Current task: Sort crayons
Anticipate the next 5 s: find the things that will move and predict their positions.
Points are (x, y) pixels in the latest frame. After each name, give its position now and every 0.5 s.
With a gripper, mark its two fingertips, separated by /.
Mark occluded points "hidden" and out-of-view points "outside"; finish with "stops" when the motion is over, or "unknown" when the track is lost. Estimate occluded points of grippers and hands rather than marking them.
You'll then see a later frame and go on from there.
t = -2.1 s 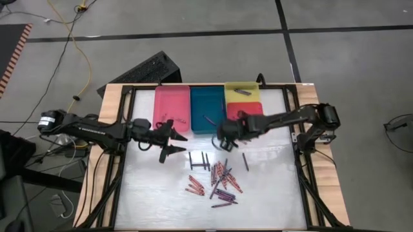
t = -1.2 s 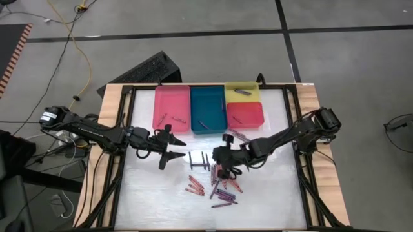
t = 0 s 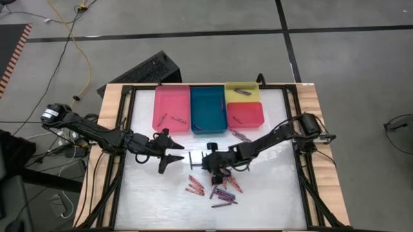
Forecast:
robot's left gripper: (185, 148)/(185, 156) (183, 151)/(183, 159) (183, 149)/(184, 158) (183, 149)/(184, 158) (183, 149)/(184, 158) (183, 149)/(184, 158) (183, 149)/(184, 158) (183, 149)/(183, 158) (183, 153)/(184, 161) (185, 158)/(185, 167) (184, 159)/(184, 168)
robot's right gripper: (202, 168)/(201, 165) (199, 168)/(199, 165) (199, 162)/(199, 159) (199, 165)/(199, 159) (199, 165)/(199, 160) (200, 166)/(200, 161) (201, 164)/(201, 163) (194, 156)/(194, 156) (201, 127)/(201, 126) (205, 110)/(205, 110) (207, 111)/(209, 109)

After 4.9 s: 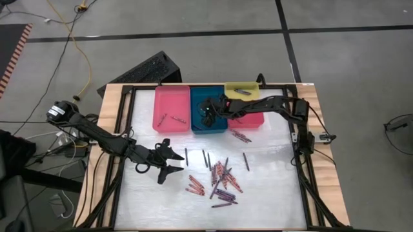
pink crayon: (239, 137) (239, 137) (239, 137) (239, 137) (238, 139) (236, 144) (235, 146) (235, 146) (235, 147) (233, 147) (231, 147)
robot's left gripper: (184, 159)/(184, 168) (184, 159)/(184, 168) (183, 165)/(182, 174) (181, 163)/(179, 173) (178, 163)/(175, 173) (178, 163)/(176, 173) (178, 163)/(176, 173) (178, 163)/(176, 173) (178, 162)/(176, 172) (178, 161)/(176, 171) (171, 144)/(170, 154)
robot's right gripper: (207, 111)/(208, 108) (213, 118)/(214, 115) (237, 133)/(239, 131) (241, 139)/(242, 136) (241, 142)/(242, 139) (238, 149)/(239, 147) (234, 150)/(235, 147) (234, 148)/(235, 145) (234, 150)/(235, 147) (235, 149)/(235, 149) (231, 149)/(231, 149)

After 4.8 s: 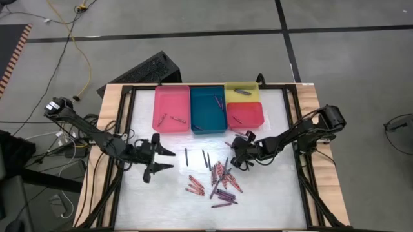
pink crayon: (232, 147) (230, 148) (217, 140) (204, 131) (191, 122) (175, 115) (174, 117) (175, 119) stops
robot's left gripper: (176, 154)/(174, 164) (168, 134)/(169, 143) (169, 131)/(170, 139) (169, 131)/(170, 139) (169, 133)/(170, 141) (169, 137)/(169, 145) (169, 137)/(169, 145) (169, 139)/(169, 147) stops
robot's right gripper: (232, 148)/(232, 148) (230, 149)/(230, 149) (222, 152)/(222, 151) (205, 138)/(205, 138) (190, 121)/(190, 121) (174, 116)/(174, 115) (174, 118)/(175, 117) (180, 120)/(181, 117) (226, 125)/(227, 121) (244, 141)/(246, 138) (249, 139)/(251, 137)

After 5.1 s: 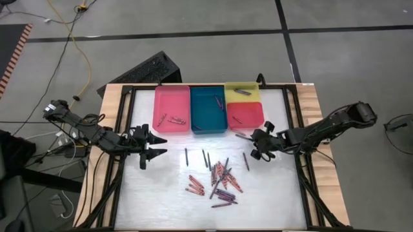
gray crayon: (244, 138) (244, 138) (244, 138) (244, 137) (244, 137) (244, 136) (239, 140) (232, 139) (238, 121) (247, 97) (246, 96)
robot's right gripper: (249, 139)/(250, 136) (248, 138)/(249, 135) (248, 138)/(249, 135) (248, 138)/(249, 136) (247, 141)/(248, 138) (248, 142)/(248, 141) (244, 146)/(244, 146) (237, 142)/(237, 142) (238, 120)/(238, 120) (247, 99)/(247, 99) (248, 96)/(248, 96)

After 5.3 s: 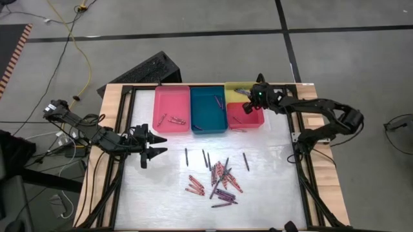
robot's right gripper: (249, 97)/(249, 97) (247, 97)/(248, 96) (240, 110)/(241, 108) (245, 135)/(246, 133) (247, 136)/(248, 134) (245, 138)/(247, 133) (243, 136)/(246, 130) (242, 140)/(243, 136) (240, 142)/(241, 138) stops

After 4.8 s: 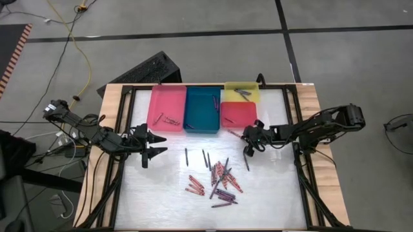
pink crayon: (235, 134) (234, 138) (230, 140) (229, 142) (229, 144) (228, 145) stops
robot's left gripper: (167, 139)/(168, 147) (163, 133)/(166, 140) (151, 118)/(157, 124) (143, 116)/(144, 116) (145, 121)/(145, 121) (150, 122)/(150, 122) (151, 121)/(151, 121) (153, 122)/(153, 122) (157, 120)/(157, 120) (146, 115)/(146, 115) (153, 119)/(153, 119)
robot's right gripper: (243, 140)/(243, 140) (241, 142)/(241, 142) (238, 143)/(238, 143) (237, 144)/(237, 144) (237, 146)/(237, 146) (236, 147)/(236, 147) stops

